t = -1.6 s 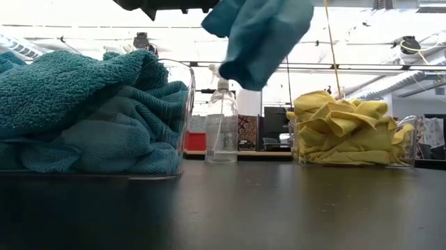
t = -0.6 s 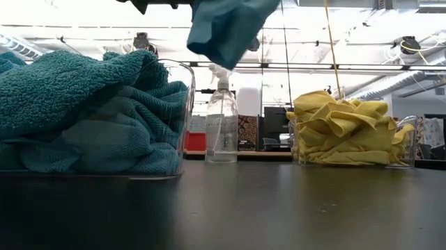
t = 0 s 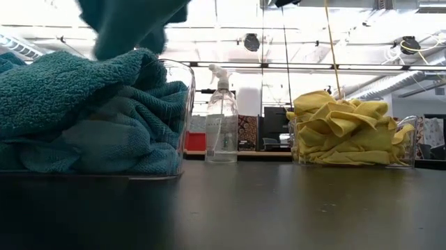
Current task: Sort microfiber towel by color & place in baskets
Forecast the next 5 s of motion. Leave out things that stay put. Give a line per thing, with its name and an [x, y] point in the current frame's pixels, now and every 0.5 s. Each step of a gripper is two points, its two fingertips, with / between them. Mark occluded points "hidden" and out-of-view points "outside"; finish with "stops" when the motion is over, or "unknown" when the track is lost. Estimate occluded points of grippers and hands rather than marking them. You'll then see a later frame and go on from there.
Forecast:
teal microfiber towel: [132, 15] [107, 46] [86, 68] [82, 51] [78, 35] [85, 26] [87, 27] [89, 28] [91, 29] [91, 31] [91, 35]
clear basket of teal towels: [93, 119] [91, 120] [88, 119] [86, 116] [84, 112] stops
left gripper: outside outside [90, 78]/[97, 76] [79, 55]/[92, 53] [68, 33]/[88, 29] [70, 7]/[91, 3] outside outside outside outside outside
right gripper: outside outside outside outside outside outside outside outside [156, 9]/[158, 14] [140, 33]/[142, 37] [154, 76]/[157, 81]

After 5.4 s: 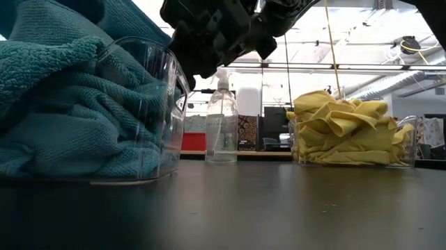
teal microfiber towel: [89, 35] [89, 56] [89, 65] [87, 55] [85, 45] stops
left gripper: outside outside [91, 78]/[99, 76] outside outside outside [118, 5]/[117, 8] outside outside outside outside
right gripper: [155, 82]/[158, 86] [180, 60]/[183, 65] [195, 47]/[198, 53] outside outside outside outside outside outside [344, 62]/[340, 75] [341, 68]/[339, 79]

